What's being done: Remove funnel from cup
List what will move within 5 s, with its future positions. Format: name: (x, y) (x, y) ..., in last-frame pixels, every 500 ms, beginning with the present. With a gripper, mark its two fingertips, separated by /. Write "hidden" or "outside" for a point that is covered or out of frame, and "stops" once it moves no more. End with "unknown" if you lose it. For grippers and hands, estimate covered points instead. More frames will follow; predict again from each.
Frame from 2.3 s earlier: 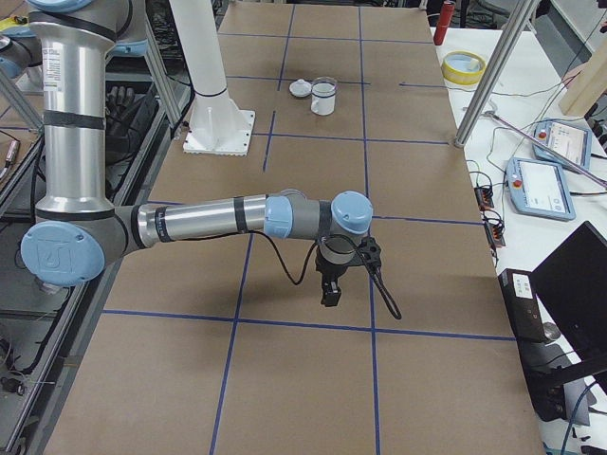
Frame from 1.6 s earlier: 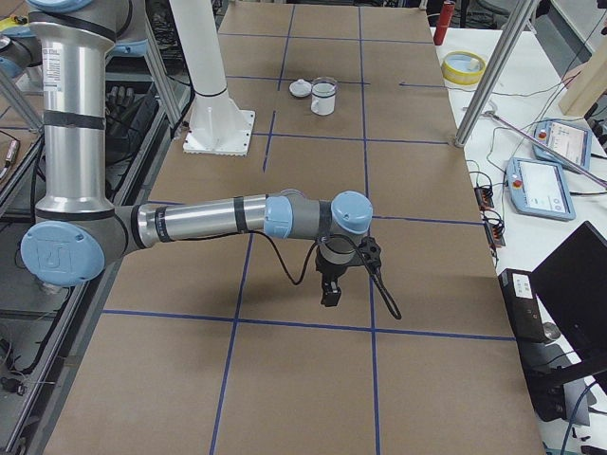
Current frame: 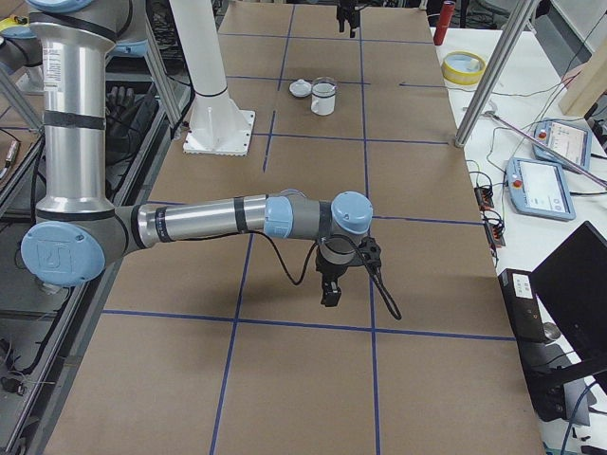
clear funnel: (324, 86) (324, 86) (324, 86) (324, 86) (326, 81) (330, 71) (354, 71) (381, 71) (391, 79) (392, 92) (392, 97)
robot's left gripper: (342, 37)/(352, 42) (333, 68)/(346, 75) (329, 85)/(342, 93) (329, 92)/(340, 99) (333, 96)/(335, 97) (339, 82)/(340, 83) (363, 61)/(363, 61) (389, 66)/(390, 65) (404, 77)/(405, 77) (397, 88)/(398, 87) (387, 89)/(395, 85)

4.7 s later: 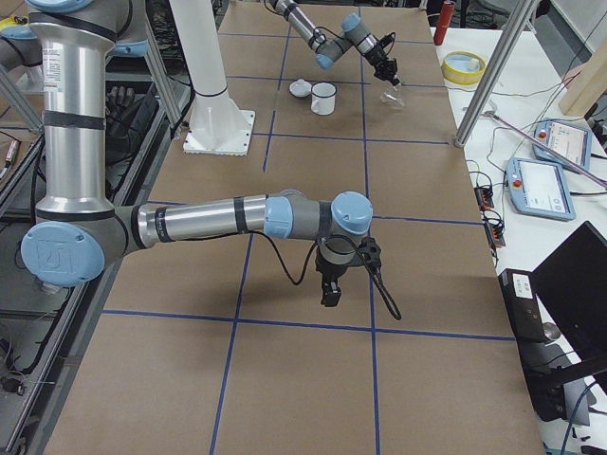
robot's left gripper: (396, 89)/(399, 87) (376, 88)/(386, 83) (343, 68)/(353, 71) (314, 67)/(324, 75) (301, 77)/(310, 86) (301, 80)/(310, 89) (302, 81)/(310, 89) (299, 82)/(306, 90) (299, 85)/(304, 90) (301, 82)/(305, 86) (304, 65)/(308, 68)

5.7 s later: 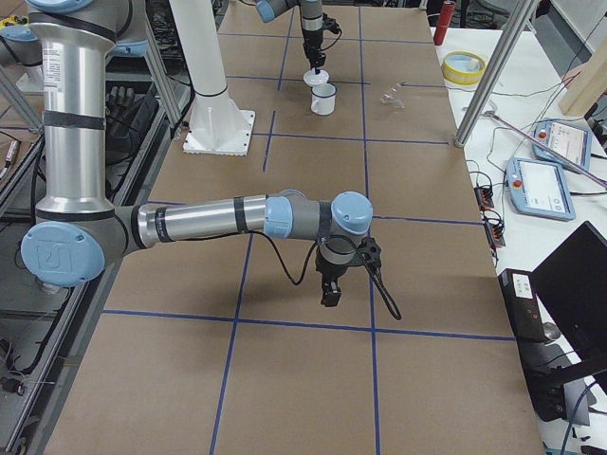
white lid: (316, 77) (319, 81) (323, 85) stops
robot's left gripper: (314, 74)/(318, 78) (319, 82)/(323, 85) (321, 82)/(325, 85) (324, 83)/(328, 86) (325, 83)/(329, 87) (325, 83)/(328, 87) (322, 80)/(330, 88) (322, 76)/(332, 86) (340, 49)/(346, 59) (360, 6)/(361, 16) outside

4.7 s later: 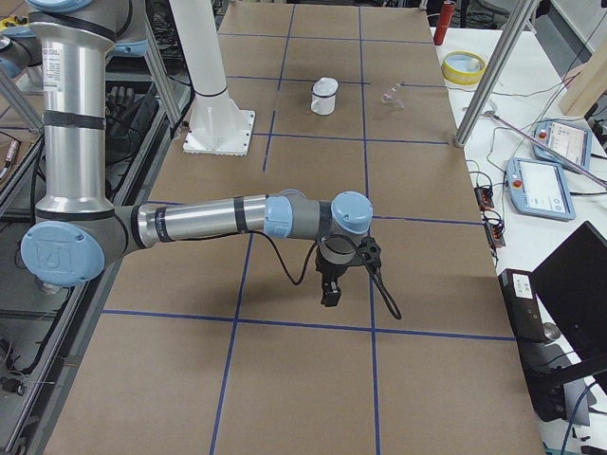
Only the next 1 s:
robot's left gripper: outside/(361, 1) outside outside

